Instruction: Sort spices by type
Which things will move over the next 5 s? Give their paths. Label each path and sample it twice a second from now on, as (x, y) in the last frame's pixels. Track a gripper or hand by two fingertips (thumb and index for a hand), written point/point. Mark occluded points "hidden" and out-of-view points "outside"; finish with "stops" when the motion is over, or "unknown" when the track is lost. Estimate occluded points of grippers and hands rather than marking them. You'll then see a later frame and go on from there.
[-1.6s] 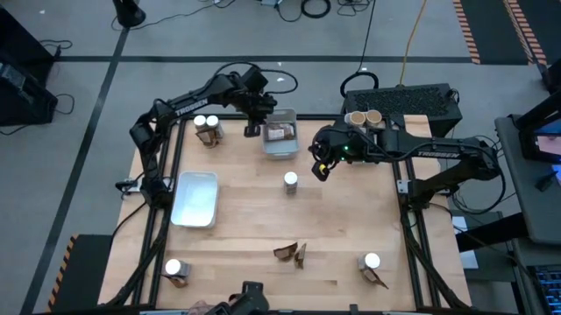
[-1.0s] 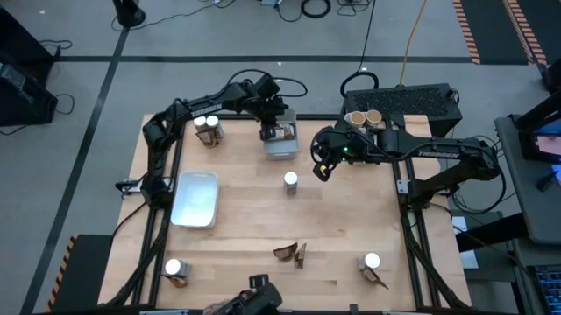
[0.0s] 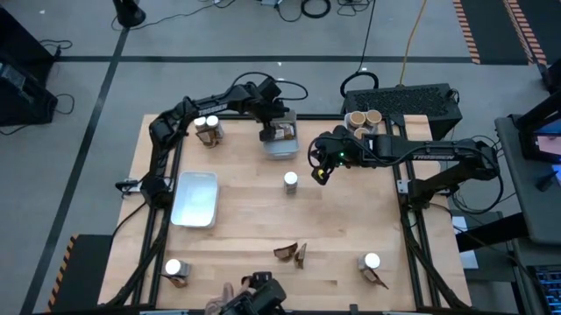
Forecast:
robot's left gripper: (274, 117)/(276, 134) (269, 122)/(270, 138) (268, 123)/(269, 138) (267, 129)/(267, 133) (267, 131)/(267, 131) (271, 122)/(271, 128) (271, 117)/(272, 133) (268, 121)/(269, 136) (269, 126)/(269, 141) (269, 132)/(269, 140) (269, 139)/(269, 139)

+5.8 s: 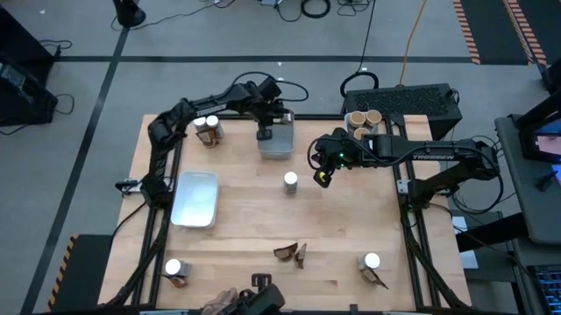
orange-brown spice packet: (277, 120) (275, 132) (277, 143) (279, 150) (280, 152) (281, 155) (283, 157) (289, 159) (292, 159) (290, 150) (291, 136)
robot's left gripper: (273, 123)/(273, 123) (267, 135)/(267, 135) (270, 149)/(270, 149) (272, 155)/(272, 155) (274, 156)/(274, 156) (273, 160)/(273, 160) (273, 160)/(273, 162) (272, 146)/(267, 157) (262, 133)/(251, 140) (278, 135)/(268, 145) (284, 132)/(275, 142)
robot's right gripper: (312, 158)/(312, 158) (296, 157)/(296, 157) (289, 158)/(290, 151) (285, 159)/(287, 144) (284, 166)/(285, 151) (283, 163)/(284, 151) (283, 158)/(283, 157) (289, 170)/(290, 168) (300, 160)/(300, 158) (297, 153)/(298, 152) (300, 140)/(301, 138)

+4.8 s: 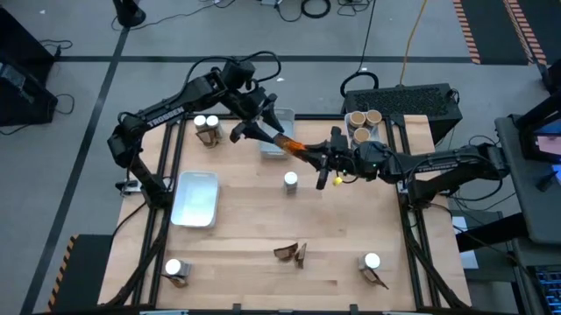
orange-brown spice packet: (290, 145) (292, 132) (293, 130) (293, 130) (291, 128) (278, 114) (266, 101) (268, 111) (270, 118) stops
robot's left gripper: (283, 132)/(273, 142) (291, 129)/(283, 141) (296, 127)/(290, 139) (295, 136)/(294, 137) (295, 133)/(295, 134) (278, 101)/(278, 102) (264, 103)/(264, 104) (269, 121)/(269, 121) (267, 121)/(267, 122) (273, 106)/(273, 107) (268, 119)/(268, 120)
robot's right gripper: (298, 148)/(299, 147) (301, 135)/(302, 133) (301, 134)/(302, 132) (300, 136)/(301, 134) (300, 137)/(303, 130) (320, 129)/(328, 116) (325, 121)/(334, 110) (326, 116)/(336, 107) (323, 116)/(332, 109) (320, 121)/(328, 113) (317, 128)/(324, 120)

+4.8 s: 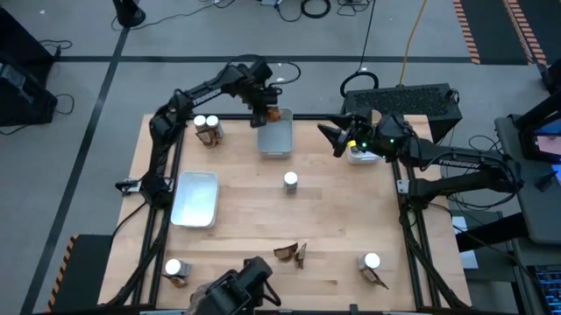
orange-brown spice packet: (270, 114) (270, 118) (271, 123) (270, 124) (269, 125) (271, 123) (272, 123) (279, 126) (277, 131) stops
human hand: (219, 285)/(205, 284) (220, 284)/(207, 283) (221, 283)/(209, 281) (219, 271)/(203, 280) (218, 268)/(201, 280) (219, 268)/(203, 279) (217, 264)/(203, 278) (216, 266)/(203, 271) outside outside (247, 296)/(232, 304)
robot's left gripper: (268, 115)/(268, 115) (268, 122)/(268, 122) (268, 122)/(268, 124) (268, 122)/(268, 124) (265, 116)/(266, 124) (266, 114)/(267, 122) (268, 108)/(269, 116) (260, 86)/(262, 95) (263, 100)/(265, 107) (261, 106)/(262, 114) (276, 110)/(278, 118)
robot's right gripper: (319, 124)/(326, 116) (317, 131)/(323, 122) (316, 134)/(322, 125) (315, 137)/(321, 129) (315, 138)/(321, 129) (315, 139)/(321, 129) (315, 138)/(321, 129) (315, 139)/(321, 130) (315, 140)/(321, 131) (310, 146)/(317, 138) (305, 152)/(312, 144)

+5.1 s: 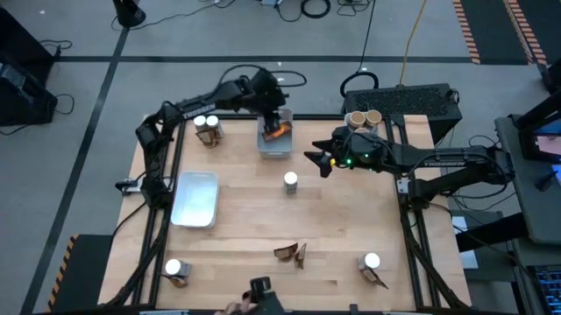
orange-brown spice packet: (277, 131) (277, 132) (277, 132) (276, 131) (273, 118) (265, 131) (274, 129) (282, 128) (283, 129) (284, 130) (284, 136)
human hand: (247, 296)/(232, 304) (252, 300)/(241, 301) (259, 294)/(245, 297) (257, 296)/(244, 296) outside outside outside outside outside outside outside
robot's left gripper: (279, 110)/(281, 119) (284, 124)/(286, 132) (285, 124)/(287, 132) (283, 124)/(284, 127) (283, 113)/(283, 113) (269, 128)/(268, 129) (283, 130)/(283, 131) (284, 124)/(284, 125) (289, 120)/(288, 121) (292, 125)/(290, 127) (289, 123)/(288, 126)
robot's right gripper: (305, 152)/(312, 144) (305, 154)/(313, 146) (307, 156)/(314, 148) (307, 156)/(314, 148) (306, 155)/(314, 147) (299, 141)/(305, 131) (287, 150)/(292, 137) (289, 145)/(293, 131) (292, 138)/(295, 129) (294, 131)/(294, 131) (290, 141)/(290, 141)

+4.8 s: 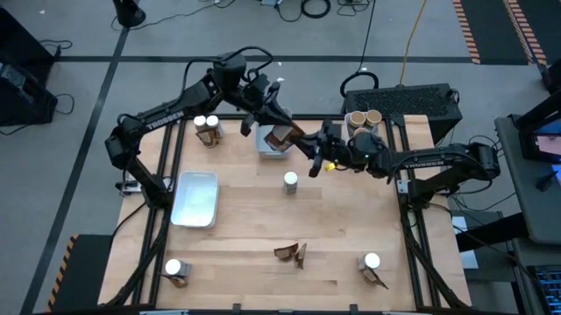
orange-brown spice packet: (284, 134) (284, 139) (284, 142) (276, 131) (267, 117) (274, 115) (281, 112) (283, 113) (280, 115) stops
robot's left gripper: (291, 122)/(289, 124) (288, 130)/(286, 132) (288, 129)/(288, 130) (273, 105)/(273, 105) (273, 122)/(273, 122) (275, 117)/(275, 117) (280, 110)/(280, 110) (285, 100)/(285, 100) (277, 101)/(277, 101) (275, 99)/(275, 99) (277, 106)/(277, 106)
robot's right gripper: (292, 136)/(292, 136) (290, 143)/(290, 143) (290, 143)/(290, 143) (308, 135)/(313, 130) (318, 131)/(323, 125) (318, 131)/(323, 125) (318, 131)/(323, 126) stops

